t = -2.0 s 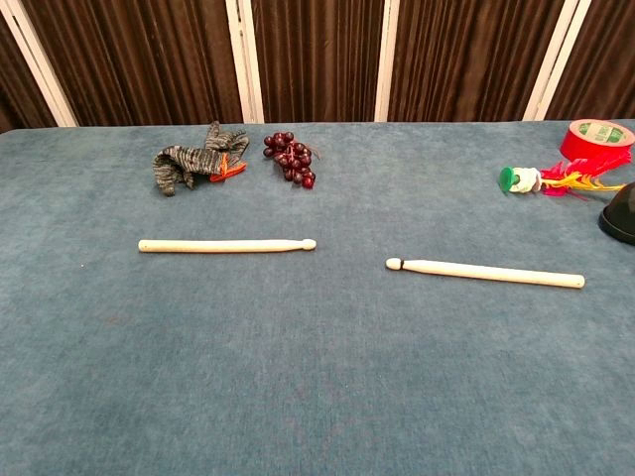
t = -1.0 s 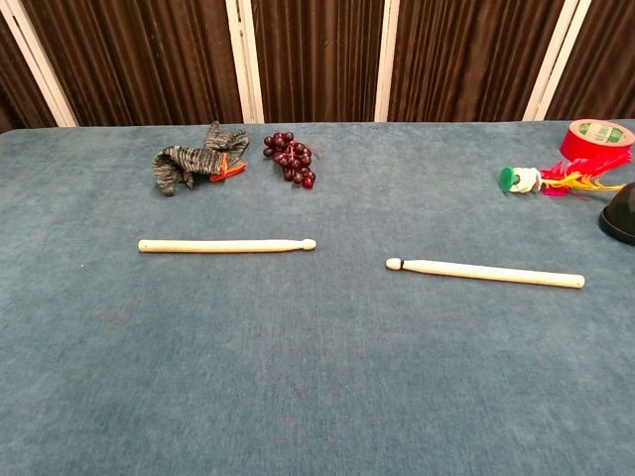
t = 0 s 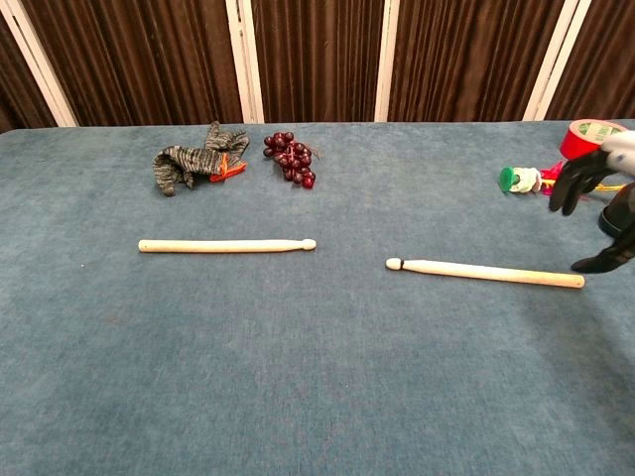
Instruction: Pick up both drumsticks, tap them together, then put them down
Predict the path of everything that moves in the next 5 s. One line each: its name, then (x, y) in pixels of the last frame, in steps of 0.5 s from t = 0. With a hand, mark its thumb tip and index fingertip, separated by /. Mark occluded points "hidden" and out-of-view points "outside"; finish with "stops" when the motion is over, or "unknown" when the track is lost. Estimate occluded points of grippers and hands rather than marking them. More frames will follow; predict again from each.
wooden drumstick with black band: (486, 273) (486, 273) (486, 273) (486, 273) (486, 273) (486, 273) (486, 273) (485, 272) (482, 272) (478, 271) (474, 267)
right robot hand: (573, 267)/(554, 209) (518, 272)/(510, 232) (499, 283)/(499, 253) (501, 268)/(501, 250) (507, 278)/(508, 260) (503, 281)/(505, 265) (503, 282)/(505, 267) (501, 281)/(504, 267) (498, 282)/(501, 267) (493, 281)/(497, 266) (489, 278)/(492, 263)

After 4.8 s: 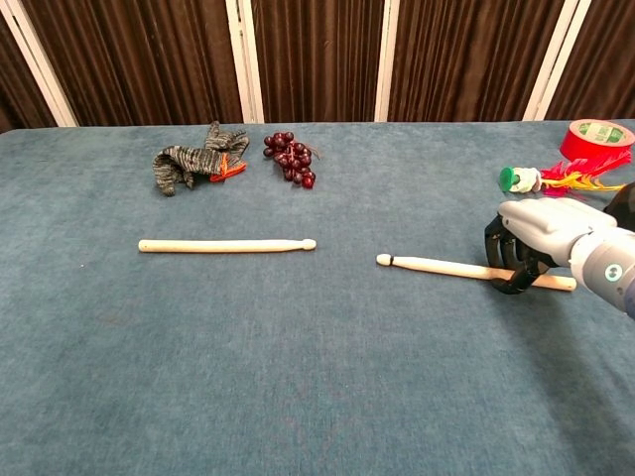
wooden drumstick with black band: (477, 272) (470, 261) (463, 248) (466, 226) (483, 191) (494, 163) (494, 152) (504, 157) (516, 163) (523, 167) (531, 168)
left robot hand: outside outside outside outside outside outside (45, 224)/(65, 180) (99, 230)/(108, 197) (140, 246)/(140, 223) (167, 252)/(163, 236) (168, 256)/(162, 241)
right robot hand: (492, 282)/(495, 267) (483, 272)/(486, 257) (476, 259)/(480, 244) (481, 238)/(484, 222) (500, 204)/(503, 189) (513, 177)/(516, 162) (513, 167)/(517, 150) (522, 171)/(525, 155) (533, 177)/(536, 161) (539, 179)/(543, 165) (546, 181)/(549, 166)

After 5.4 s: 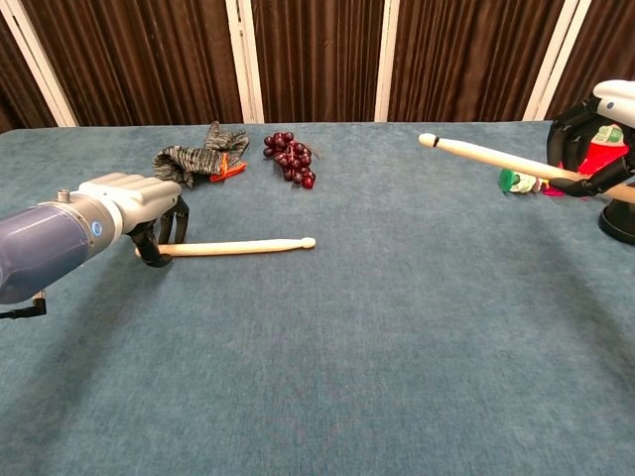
wooden drumstick with black band: (537, 170) (536, 172) (536, 174) (537, 179) (537, 178) (536, 176) (534, 174) (540, 167) (560, 148) (520, 134) (471, 103)
plain wooden drumstick: (225, 248) (224, 249) (223, 249) (225, 249) (222, 246) (215, 241) (213, 234) (213, 213) (201, 162) (246, 128) (298, 110)
left robot hand: (170, 259)/(162, 245) (174, 259)/(166, 247) (178, 259)/(169, 249) (182, 260)/(171, 249) (179, 258)/(168, 246) (173, 252)/(161, 241) (171, 244)/(158, 234) (169, 226)/(157, 215) (153, 183)/(141, 172) (187, 167)/(180, 155) (240, 159)/(231, 147)
right robot hand: (551, 181)/(554, 167) (550, 183)/(553, 169) (549, 185)/(552, 171) (549, 191)/(553, 176) (551, 190)/(554, 175) (550, 187)/(552, 173) (547, 185)/(550, 171) (552, 178)/(556, 164) (569, 160)/(576, 146) (534, 148)/(542, 134) (487, 118)/(494, 103)

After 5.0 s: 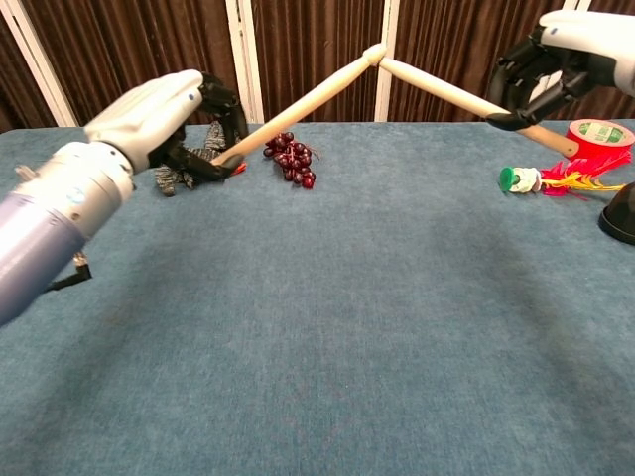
wooden drumstick with black band: (471, 103) (446, 92) (436, 87) (431, 88) (429, 90) (431, 93) (452, 100) (502, 134) (547, 204) (553, 235) (547, 250)
plain wooden drumstick: (298, 110) (316, 91) (345, 92) (363, 90) (361, 84) (354, 82) (338, 79) (251, 85) (109, 134) (99, 194) (135, 252)
left robot hand: (240, 159)/(231, 147) (263, 147)/(253, 138) (291, 150)/(278, 140) (309, 150)/(296, 140) (307, 144)/(294, 136) (302, 144)/(289, 135) (285, 141)/(275, 131) (196, 128)/(192, 112) (56, 162)/(52, 145) (48, 213)/(43, 198) (87, 263)/(82, 250)
right robot hand: (487, 118)/(494, 103) (464, 108)/(471, 94) (455, 103)/(462, 90) (450, 103)/(457, 91) (447, 106)/(454, 93) (449, 109)/(456, 95) (468, 114)/(474, 100) (516, 146)/(521, 131) (570, 216)/(570, 200) (579, 246)/(578, 230) (573, 260)/(571, 245)

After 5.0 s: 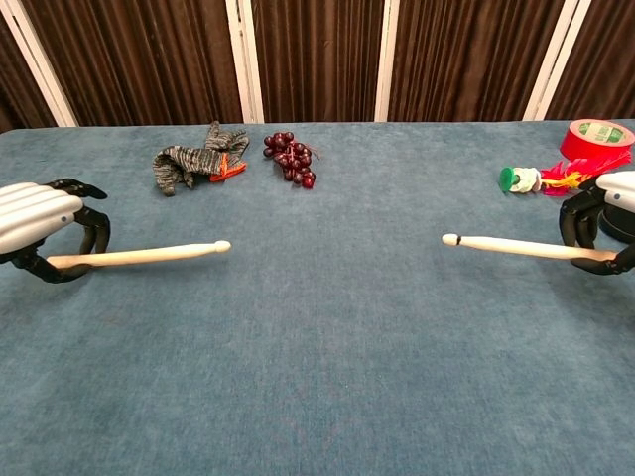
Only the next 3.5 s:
wooden drumstick with black band: (547, 251) (545, 261) (546, 265) (554, 263) (558, 268) stops
plain wooden drumstick: (138, 256) (131, 254) (125, 254) stops
left robot hand: (89, 267)/(84, 254) (82, 263)/(76, 251) (73, 263)/(79, 245) (55, 231)/(78, 194) (15, 191)/(41, 146) outside outside outside
right robot hand: (573, 261)/(570, 246) (572, 271)/(569, 256) (574, 275)/(571, 260) (581, 273)/(578, 259) (592, 287)/(567, 257) (609, 275)/(570, 227) outside outside

